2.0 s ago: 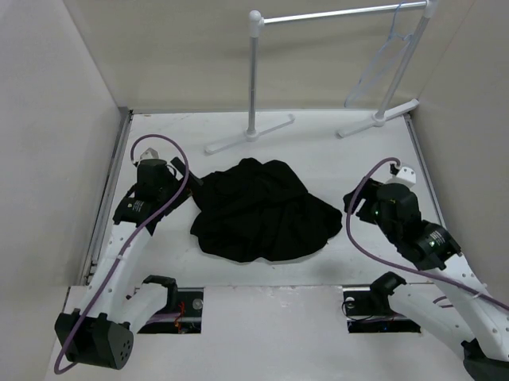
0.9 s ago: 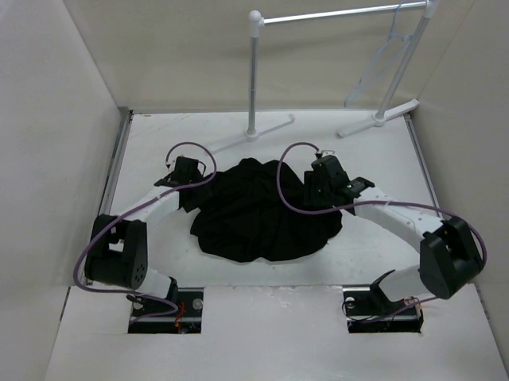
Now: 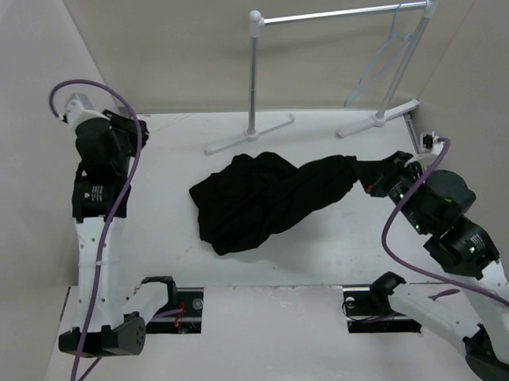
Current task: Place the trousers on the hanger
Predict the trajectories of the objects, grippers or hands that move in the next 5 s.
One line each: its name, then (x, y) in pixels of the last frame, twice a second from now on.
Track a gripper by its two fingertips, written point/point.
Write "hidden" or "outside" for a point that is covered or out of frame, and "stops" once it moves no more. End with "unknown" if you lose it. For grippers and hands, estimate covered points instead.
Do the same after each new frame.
black trousers: (261, 198) (253, 198) (217, 166) (222, 183) (227, 200) (229, 208) (229, 206) (228, 206) (227, 206) (228, 206) (236, 212)
robot's left gripper: (142, 126)/(146, 122) (205, 208)/(223, 199) (176, 142)/(178, 141) (141, 125)/(145, 121) (164, 197)/(181, 182) (176, 199)/(194, 188) (186, 185)/(188, 183) (178, 154)/(181, 152) (165, 171)/(182, 158) (173, 178)/(175, 177) (167, 172)/(168, 170)
robot's right gripper: (354, 161)/(354, 161) (357, 208)/(357, 208) (339, 193)/(339, 193) (349, 175)/(349, 175) (352, 211)/(352, 211) (316, 173)/(331, 180) (317, 172)/(317, 172) (349, 158)/(349, 158) (309, 169)/(325, 175) (315, 176)/(316, 176) (341, 189)/(341, 189)

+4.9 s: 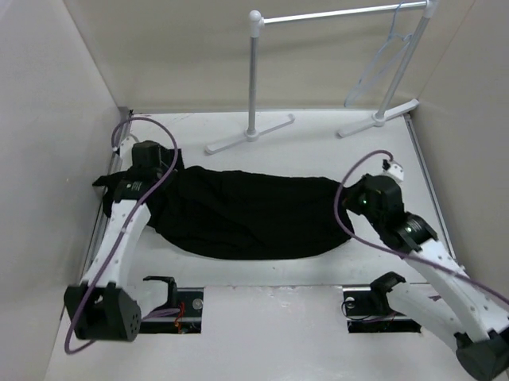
black trousers: (234, 211) (253, 218) (257, 212) (252, 213) (251, 213) (245, 205) (250, 184) (265, 182) (258, 181) (258, 181) (244, 178)
robot's left gripper: (165, 174)/(167, 172) (190, 131)/(195, 127) (134, 190)/(145, 175) (144, 203)/(153, 187) (145, 195)/(146, 193) (70, 169)/(71, 166) (114, 97)/(115, 94) (144, 171)/(157, 159) (162, 217)/(171, 201) (162, 200)/(162, 198) (125, 164)/(126, 161)
robot's right gripper: (343, 190)/(343, 190) (371, 174)/(371, 174) (375, 167)/(375, 167) (369, 171)/(369, 171) (367, 174)/(367, 174) (391, 188)/(391, 188) (382, 145)/(382, 145) (368, 135)/(374, 143) (368, 177)/(370, 179) (370, 212)/(372, 215) (378, 184)/(378, 184)

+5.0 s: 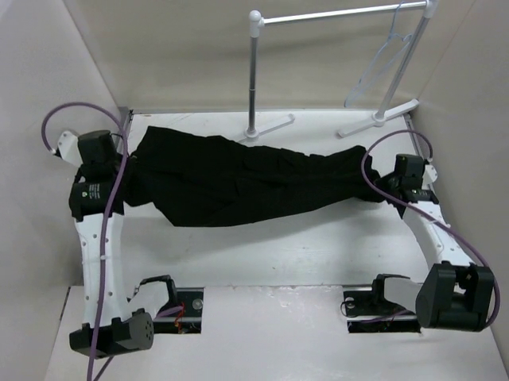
black trousers: (243, 178) (243, 185) (245, 187) (247, 189) (247, 189) (247, 187) (248, 175) (245, 185) (257, 199) (252, 199) (251, 199)
robot's left gripper: (125, 164)/(126, 161) (138, 191)/(149, 183) (150, 241)/(158, 229) (161, 244)/(163, 241) (148, 224)/(149, 221) (163, 255)/(167, 244) (136, 195)/(137, 193) (120, 177)/(121, 175) (104, 201)/(104, 195) (140, 182)/(149, 168) (183, 193)/(194, 182)
robot's right gripper: (378, 184)/(378, 184) (370, 167)/(381, 183) (379, 198)/(382, 203) (372, 204)/(378, 217) (376, 188)/(378, 193) (381, 185)/(381, 185) (399, 175)/(399, 175) (368, 195)/(368, 195) (349, 238)/(367, 252) (379, 201)/(387, 212) (375, 200)/(376, 201)

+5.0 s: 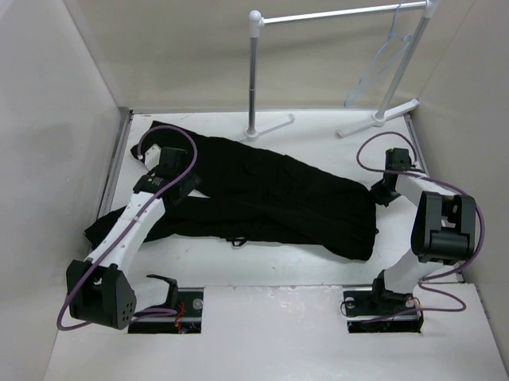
black trousers: (251, 199) (254, 187) (252, 187) (251, 187) (251, 187) (254, 192) (254, 197) (254, 197) (254, 196) (251, 190) (253, 190)
robot's left gripper: (183, 193)/(194, 182) (188, 199)/(200, 189) (170, 181)/(181, 170) (149, 168)/(156, 157) (147, 163)/(150, 157) (143, 159)/(146, 152) (131, 175)/(137, 160) (128, 247)/(130, 229) (121, 243)/(121, 233) (102, 170)/(103, 167) (122, 182)/(129, 166)
robot's right gripper: (375, 200)/(376, 201) (381, 149)/(385, 157) (376, 171)/(376, 171) (372, 212)/(381, 228) (374, 208)/(374, 209) (394, 220)/(394, 220) (374, 190)/(384, 200) (335, 219)/(336, 220) (327, 222)/(330, 223) (325, 215)/(336, 219) (332, 218)/(335, 220)

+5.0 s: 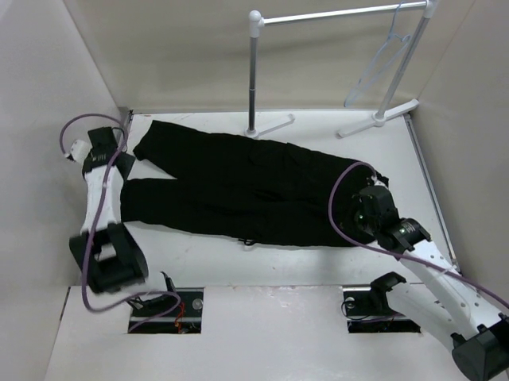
robot's left gripper: (120, 184)/(127, 167) (134, 235)/(140, 219) (132, 227)/(133, 225) (119, 252)/(126, 234) (130, 181)/(137, 166) (140, 158)/(143, 144) (141, 148)/(142, 145) (125, 187)/(132, 173) (130, 145)/(134, 137) (135, 172)/(139, 160) (108, 205)/(111, 186)
robot's right gripper: (334, 220)/(336, 221) (349, 224)/(361, 235) (362, 234)/(362, 234) (361, 217)/(374, 233) (351, 214)/(352, 215) (335, 222)/(337, 224) (334, 218)/(339, 222) (339, 209)/(349, 217) (342, 215)/(342, 215) (345, 211)/(348, 213) (330, 218)/(330, 218)

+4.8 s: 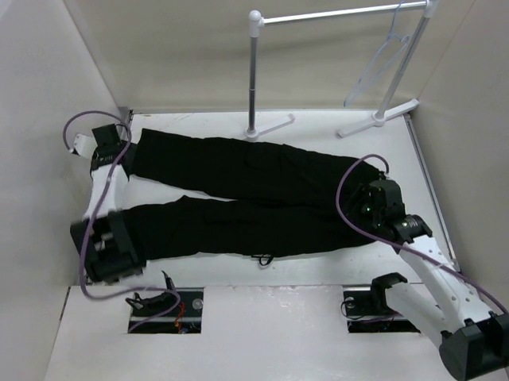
black trousers: (250, 200) (250, 200) (250, 200) (250, 198) (250, 198) (250, 198) (251, 197) (252, 196) (252, 196) (249, 181) (254, 169)
robot's left gripper: (125, 166)/(130, 151) (121, 246)/(123, 229) (118, 224)/(119, 220) (115, 198)/(120, 184) (122, 257)/(124, 240) (131, 262)/(130, 249) (131, 237)/(131, 235) (131, 227)/(131, 225) (132, 228)/(132, 226) (107, 184)/(107, 182) (119, 134)/(120, 132)
robot's right gripper: (334, 208)/(346, 217) (320, 227)/(322, 228) (321, 229)/(327, 231) (327, 220)/(339, 227) (321, 232)/(323, 233) (320, 230)/(328, 233) (355, 230)/(364, 241) (370, 241)/(374, 249) (371, 236)/(371, 236) (384, 200)/(384, 200) (376, 161)/(376, 161)

